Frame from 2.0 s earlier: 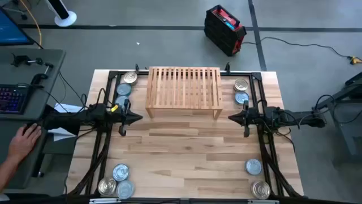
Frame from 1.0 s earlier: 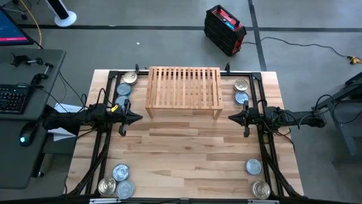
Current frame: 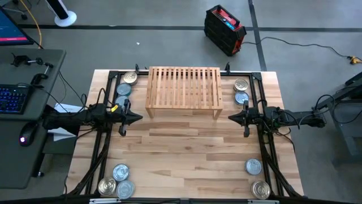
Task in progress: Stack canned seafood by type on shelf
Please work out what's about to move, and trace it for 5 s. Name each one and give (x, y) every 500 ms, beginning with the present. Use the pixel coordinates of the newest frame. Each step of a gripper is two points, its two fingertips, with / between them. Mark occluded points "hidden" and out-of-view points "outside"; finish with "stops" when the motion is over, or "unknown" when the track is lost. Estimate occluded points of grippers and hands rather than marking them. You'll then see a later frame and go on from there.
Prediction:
robot's right gripper: (228, 118)/(228, 118) (228, 118)/(228, 118) (228, 118)/(228, 118) (228, 118)/(228, 118) (228, 118)/(228, 118) (228, 118)/(228, 118) (228, 118)/(228, 117) (248, 91)/(248, 91) (249, 86)/(249, 86) (242, 96)/(242, 96) (241, 100)/(241, 100)

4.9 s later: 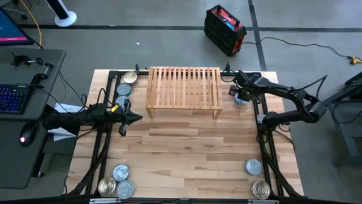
wooden slatted shelf: (184, 90) (183, 90) (181, 90) (180, 91) (180, 91) (180, 91) (177, 93) (177, 94) (176, 95) (176, 93) (178, 89)
blue can with teal label: (242, 99) (246, 104) (247, 106) (248, 108) (248, 108) (249, 115) (245, 127) (239, 138) (235, 143) stops
robot's right gripper: (241, 99)/(241, 99) (247, 107)/(247, 107) (245, 113)/(245, 113) (247, 106)/(247, 106) (247, 105)/(247, 105) (247, 115)/(247, 115) (243, 129)/(243, 129) (233, 144)/(233, 144) (215, 154)/(215, 154) (203, 120)/(203, 120) (205, 114)/(205, 114)

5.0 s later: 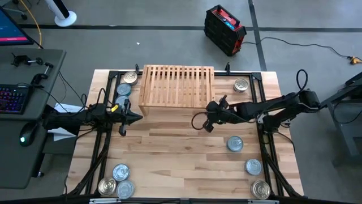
blue can with teal label: (235, 144) (235, 144) (236, 144) (235, 144) (235, 145) (235, 145) (229, 142) (204, 145) (199, 146) (199, 147) (194, 149)
robot's left gripper: (143, 118)/(143, 118) (143, 118)/(143, 118) (143, 118)/(143, 118) (143, 117)/(143, 117) (142, 117)/(142, 117) (150, 123)/(150, 123) (174, 137)/(174, 137) (188, 148)/(188, 148) (195, 142)/(195, 142) (192, 145)/(192, 145) (189, 148)/(189, 148)
robot's right gripper: (205, 114)/(205, 114) (223, 147)/(223, 147) (234, 146)/(234, 146) (233, 144)/(233, 144) (232, 146)/(232, 146) (232, 146)/(232, 146) (228, 139)/(228, 139) (199, 146)/(199, 146) (213, 146)/(213, 146) (207, 143)/(207, 143) (200, 145)/(200, 145)

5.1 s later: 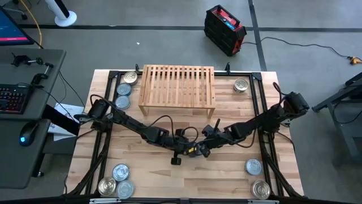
blue can with teal label: (193, 150) (189, 151) (189, 152) (188, 152) (187, 152) (188, 152) (186, 151) (162, 117) (171, 78) (170, 82) (170, 84)
robot's left gripper: (189, 148)/(189, 148) (189, 145)/(189, 145) (174, 136)/(174, 136) (162, 143)/(162, 143) (162, 146)/(162, 146) (158, 128)/(158, 128) (149, 123)/(149, 123) (135, 111)/(135, 111) (143, 126)/(143, 126) (147, 126)/(147, 126) (143, 114)/(143, 114)
robot's right gripper: (199, 145)/(199, 145) (195, 146)/(195, 146) (191, 151)/(191, 150) (194, 156)/(192, 144) (194, 155)/(190, 143) (192, 156)/(189, 144) (191, 151)/(190, 147) (168, 115)/(168, 110) (174, 82)/(175, 77) (173, 86)/(174, 80) (174, 94)/(175, 85)

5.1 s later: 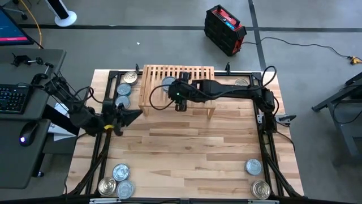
robot's left gripper: (143, 110)/(143, 110) (145, 100)/(145, 100) (134, 87)/(134, 87) (141, 91)/(141, 91) (137, 84)/(137, 84) (129, 86)/(129, 86) (126, 88)/(126, 88) (127, 90)/(127, 90) (128, 93)/(128, 93) (128, 93)/(128, 93) (132, 85)/(132, 85)
robot's right gripper: (175, 95)/(176, 86) (203, 103)/(205, 95) (221, 110)/(224, 105) (222, 115)/(225, 109) (223, 115)/(226, 109) (221, 113)/(225, 108) (220, 110)/(224, 105) (220, 110)/(224, 105) (220, 110)/(224, 105) (220, 110)/(224, 105) (220, 106)/(224, 102)

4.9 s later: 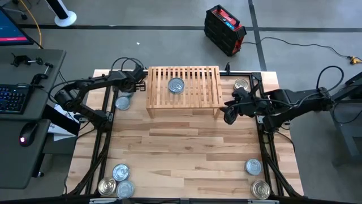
gold-lidded can: (240, 86) (240, 86) hidden (240, 86) (241, 87) (244, 95) (247, 106) (242, 120) hidden hidden hidden
robot's left gripper: (131, 88)/(131, 88) (133, 68)/(133, 68) (147, 84)/(147, 84) (152, 122)/(152, 122) (122, 101)/(122, 101) (128, 96)/(128, 96) (130, 96)/(130, 96) (128, 94)/(128, 94) (132, 96)/(132, 96) (165, 127)/(165, 127) (170, 141)/(170, 141)
robot's right gripper: (220, 108)/(224, 104) (225, 97)/(230, 94) (234, 84)/(241, 83) (241, 82)/(245, 83) (242, 85)/(242, 85) (241, 89)/(241, 89) (247, 108)/(247, 108) (240, 121)/(240, 121) (232, 134)/(232, 134) (209, 153)/(209, 153) (200, 157)/(200, 157)

